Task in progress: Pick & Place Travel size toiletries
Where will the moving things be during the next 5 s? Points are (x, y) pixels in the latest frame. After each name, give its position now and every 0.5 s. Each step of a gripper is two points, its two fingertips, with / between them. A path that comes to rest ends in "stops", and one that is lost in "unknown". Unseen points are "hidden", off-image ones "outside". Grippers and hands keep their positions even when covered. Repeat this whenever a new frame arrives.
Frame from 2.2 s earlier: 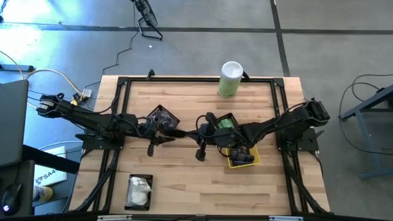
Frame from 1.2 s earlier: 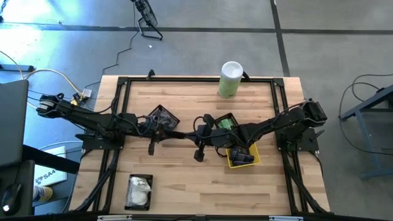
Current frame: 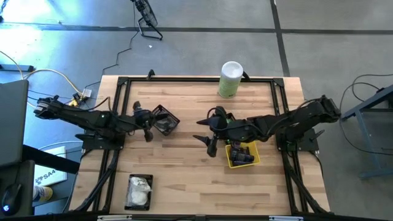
robot's left gripper: (161, 116)/(161, 117) (159, 114)/(160, 114) (159, 114)/(161, 117) (167, 110)/(171, 117) (177, 124)/(177, 124) (182, 130)/(182, 130) (182, 130)/(182, 130) (182, 134)/(182, 134) stops
robot's right gripper: (194, 135)/(197, 123) (194, 135)/(197, 123) (194, 135)/(197, 124) (194, 135)/(197, 124) (194, 135)/(197, 124) (197, 132)/(198, 129) (197, 131)/(197, 131) (199, 131)/(199, 131) (203, 137)/(203, 137) (219, 125)/(219, 125) (236, 122)/(236, 122)

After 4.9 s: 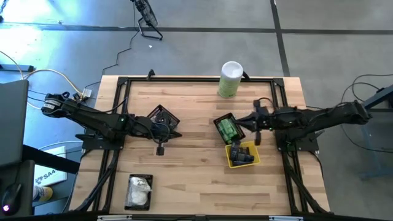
robot's left gripper: (182, 136)/(182, 136) (182, 136)/(182, 136) (182, 136)/(182, 136) (182, 136)/(182, 136) (182, 136)/(182, 136) (182, 135)/(182, 136) (182, 135)/(182, 136) (182, 135)/(182, 136) (182, 135)/(182, 136) (182, 135)/(182, 136) (172, 132)/(172, 132)
robot's right gripper: (234, 122)/(234, 121) (246, 124)/(246, 124) (254, 123)/(254, 122) (260, 121)/(260, 121) (264, 121)/(264, 120) (254, 124)/(254, 124) (250, 127)/(250, 127) (248, 130)/(248, 130) (249, 138)/(249, 137) stops

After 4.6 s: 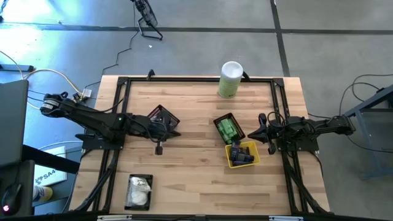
robot's left gripper: (182, 135)/(182, 135) (169, 131)/(169, 131) (156, 127)/(156, 127) (147, 125)/(147, 125) (142, 124)/(142, 124) (151, 133)/(151, 133) (151, 141)/(151, 142) stops

